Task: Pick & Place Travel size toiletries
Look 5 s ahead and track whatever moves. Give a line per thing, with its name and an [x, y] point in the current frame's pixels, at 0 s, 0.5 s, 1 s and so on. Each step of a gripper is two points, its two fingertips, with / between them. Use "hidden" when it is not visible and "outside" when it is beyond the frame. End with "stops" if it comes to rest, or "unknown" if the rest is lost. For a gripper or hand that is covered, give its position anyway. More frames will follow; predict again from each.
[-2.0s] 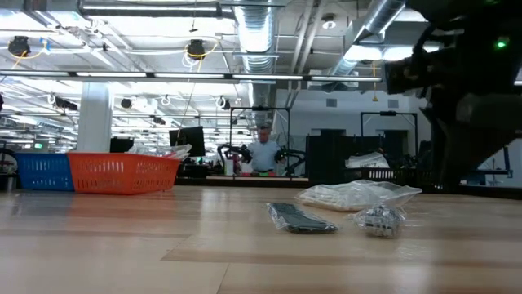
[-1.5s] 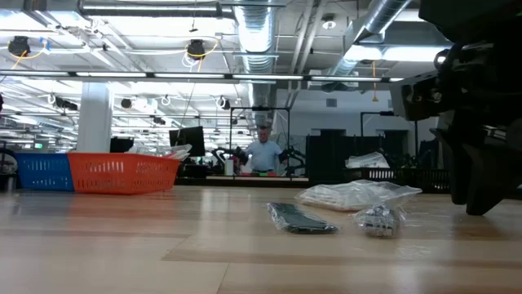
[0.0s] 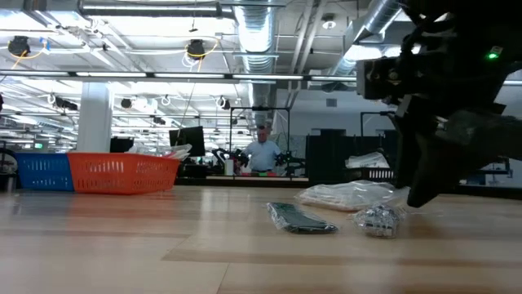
white Vanity Pack pouch: [356, 196] [362, 191] [387, 109] [389, 102] [378, 136] [372, 150] [381, 159] [383, 163] [380, 165] [377, 166] [376, 167]
robot's right gripper: [408, 204]/[397, 189] [394, 192]/[394, 191] [399, 84]/[399, 84] [406, 80]/[406, 80] [387, 115]/[387, 115] [382, 129]/[382, 129] [401, 149]/[401, 149] [384, 142]/[384, 142] [381, 147]/[381, 147] [379, 148]/[379, 146] [369, 146]/[372, 140]

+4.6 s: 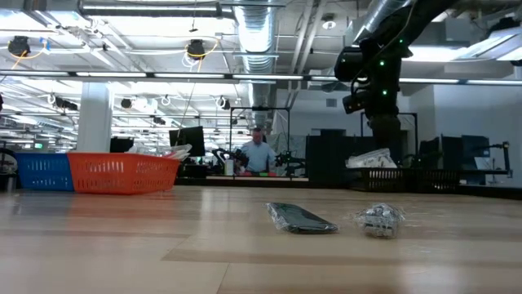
robot's left gripper: outside outside outside outside outside outside outside outside outside outside [228, 128]/[228, 128]
robot's right gripper: [377, 149]/[376, 145] [371, 151]/[375, 148] [385, 160]/[385, 160] [389, 187]/[390, 187] [377, 147]/[377, 147] [337, 115]/[337, 115] [316, 80]/[316, 80] [310, 31]/[310, 31] [286, 121]/[286, 121] [289, 138]/[289, 138] [301, 150]/[301, 150]

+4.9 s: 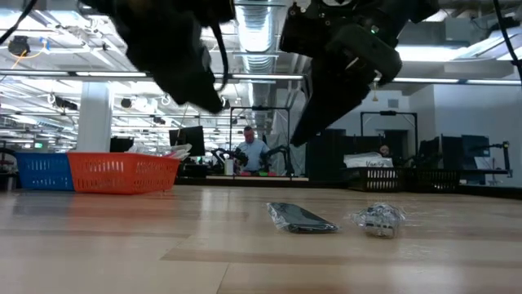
black comb in clear wrapper: [301, 219] [301, 219] [301, 219] [301, 219] [303, 219] [306, 218] [309, 217] [311, 216] [313, 218] [315, 220] [317, 220]
small toiletry in crinkled clear wrapper: [380, 221] [380, 221] [380, 221] [380, 221] [380, 221] [382, 221] [384, 221] [387, 221] [388, 221] stops
robot's left gripper: [219, 105]/[219, 105] [256, 147]/[256, 147] [263, 148]/[263, 148] [281, 184]/[281, 184] [275, 208]/[275, 208] [271, 205]/[271, 205] [283, 176]/[283, 176] [284, 209]/[284, 209] [280, 216]/[280, 216] [280, 209]/[280, 209] [291, 198]/[291, 198]
robot's right gripper: [292, 144]/[292, 144] [318, 155]/[318, 155] [341, 166]/[333, 168] [337, 159]/[324, 164] [333, 158]/[322, 163] [338, 149]/[335, 165] [329, 152]/[329, 176] [326, 161]/[328, 188] [322, 158]/[327, 188] [332, 171]/[338, 199] [332, 171]/[338, 199]

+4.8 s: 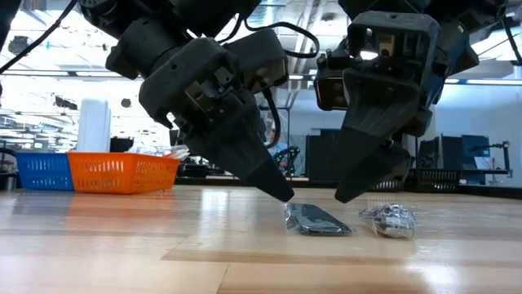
black comb in clear wrapper: [316, 220] [318, 219] [321, 218] [323, 214] [324, 205] [325, 197] [320, 196] [316, 195] [341, 182] [385, 160] [429, 138]
robot's left gripper: [290, 199]/[290, 199] [293, 197]/[293, 197] [300, 213]/[300, 213] [284, 227]/[284, 227] [284, 229]/[284, 229] [299, 216]/[299, 216] [312, 199]/[312, 199] [321, 167]/[321, 167] [285, 65]/[285, 65] [288, 62]/[288, 62] [290, 57]/[290, 57]
robot's right gripper: [333, 171]/[339, 199] [330, 171]/[337, 199] [327, 171]/[335, 198] [336, 178]/[343, 204] [321, 168]/[331, 196] [312, 170]/[326, 197] [317, 186]/[332, 206] [320, 195]/[321, 196] [338, 132]/[338, 132] [425, 98]/[425, 98] [431, 132]/[431, 132]

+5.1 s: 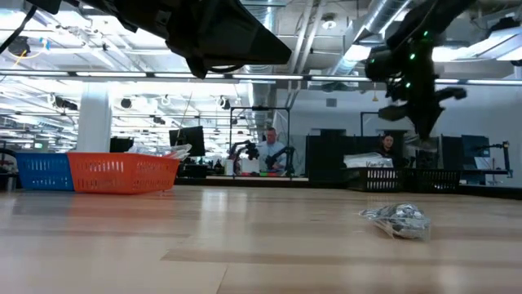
black comb in clear wrapper: [422, 143] [414, 166] hidden hidden hidden hidden hidden hidden hidden hidden hidden
robot's left gripper: [289, 57]/[289, 57] [289, 59]/[289, 59] [288, 61]/[288, 61] [290, 64]/[290, 64] [292, 68]/[292, 68] [291, 67]/[291, 67] [288, 72]/[288, 72] [287, 76]/[287, 76] [287, 77]/[287, 77] [286, 84]/[286, 84] [286, 84]/[286, 84]
robot's right gripper: [424, 138]/[424, 138] [423, 164]/[423, 164] [421, 163]/[425, 161] [415, 146]/[426, 139] [428, 80]/[429, 90] [475, 83]/[453, 96] [484, 75]/[472, 79] [456, 109]/[442, 111] [427, 123]/[367, 119] [439, 170]/[368, 157] [432, 203]/[362, 183]

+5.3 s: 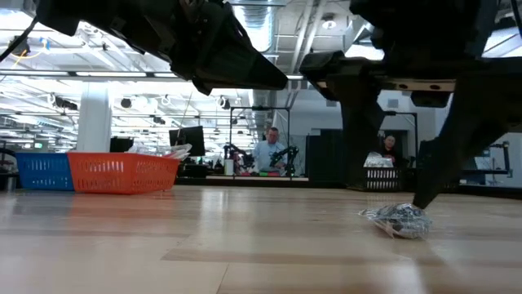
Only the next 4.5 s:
small toiletry in crinkled clear wrapper: [400, 221] [400, 221] [400, 221] [400, 222] [399, 221] [385, 216] [364, 124] [331, 25] [323, 8] hidden
robot's left gripper: [286, 84]/[286, 84] [286, 85]/[286, 85] [286, 85]/[286, 85] [286, 85]/[286, 85] [286, 85]/[286, 85] [286, 85]/[286, 85] [286, 81]/[286, 81] [286, 79]/[286, 79] [268, 37]/[268, 37] outside
robot's right gripper: [419, 205]/[352, 184] [442, 240]/[365, 216] [432, 238]/[356, 214] [431, 237]/[363, 217] [414, 231]/[388, 225] [385, 220]/[376, 218] [358, 118]/[358, 118] outside outside outside

